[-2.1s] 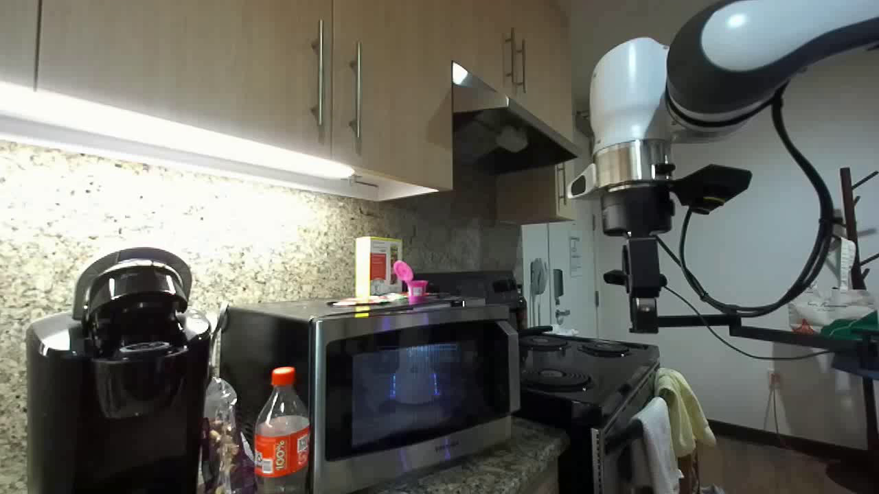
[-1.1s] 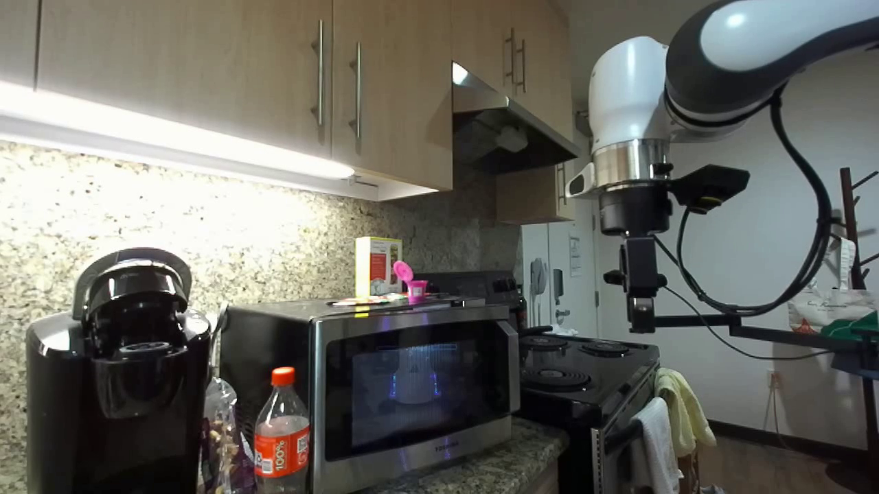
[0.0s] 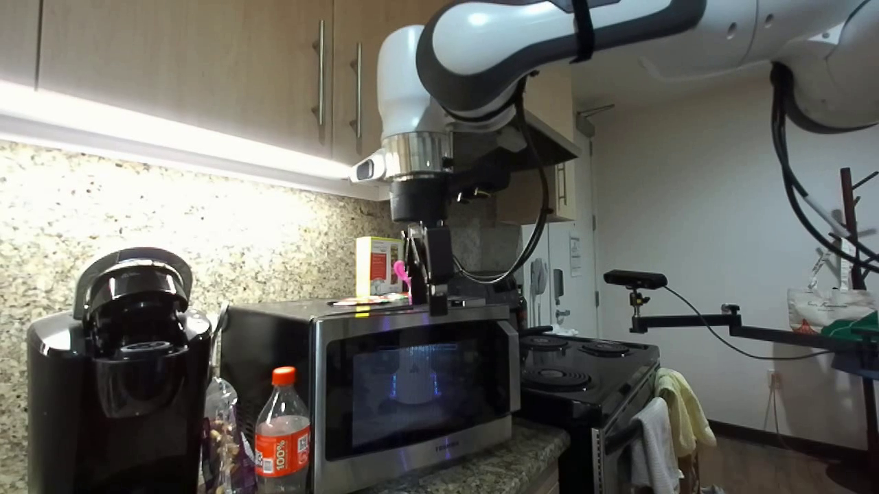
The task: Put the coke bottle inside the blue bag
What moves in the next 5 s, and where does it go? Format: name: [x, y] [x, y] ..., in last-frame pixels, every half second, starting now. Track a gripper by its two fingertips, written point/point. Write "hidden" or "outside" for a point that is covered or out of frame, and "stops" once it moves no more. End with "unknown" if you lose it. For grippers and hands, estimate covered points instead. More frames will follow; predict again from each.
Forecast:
gripper: [422, 304]/[438, 316] [409, 300]/[433, 313] [343, 304]/[379, 315] [292, 337]/[341, 344] [294, 347]/[336, 358] [276, 354]/[317, 369] [276, 356]/[315, 373] [276, 356]/[316, 372] [271, 383]/[312, 398] [274, 381]/[310, 396] [283, 390]/[301, 397]

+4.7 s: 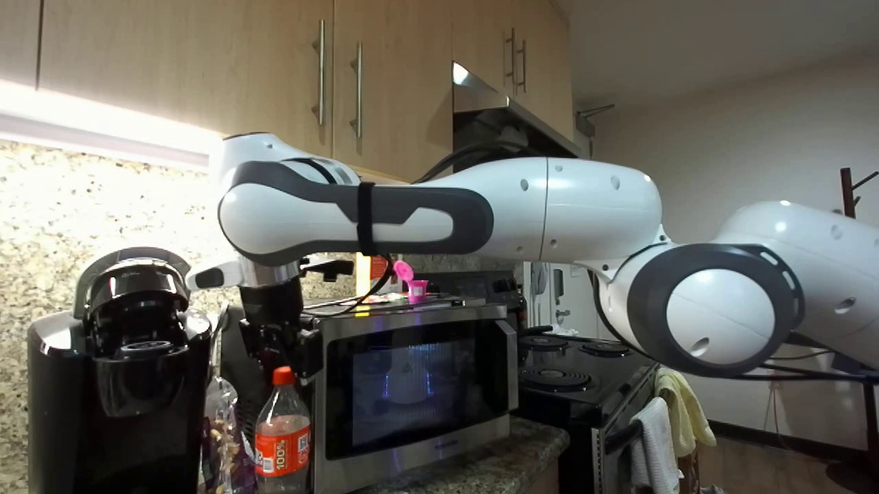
coke bottle with red cap: [283, 443] [284, 440] [272, 437] [261, 436] [259, 438] [240, 436] [223, 443] [232, 449] [271, 471] [255, 481] [211, 482]
gripper: [277, 384]/[307, 397] [284, 388]/[300, 394] [273, 370]/[289, 376] [263, 373]/[280, 379] [265, 375]/[282, 381] [255, 368]/[265, 378] [249, 378]/[246, 389] [253, 393]/[248, 405] [283, 439]/[272, 456] [276, 486]/outside [220, 491]/outside

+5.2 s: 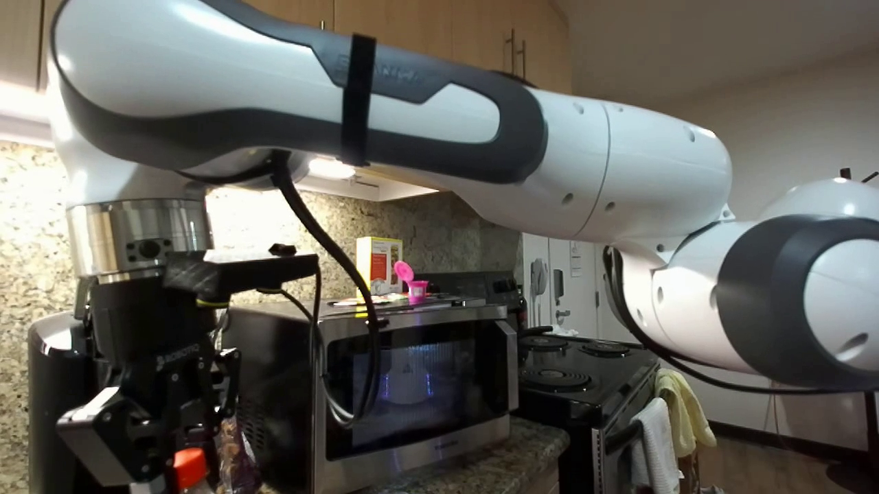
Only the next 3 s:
gripper: [208, 487]/outside [193, 458]/[157, 485] [179, 479]/outside [174, 475]/outside [240, 437]/[177, 490] [317, 373]/[235, 420] [348, 261]/[247, 264]

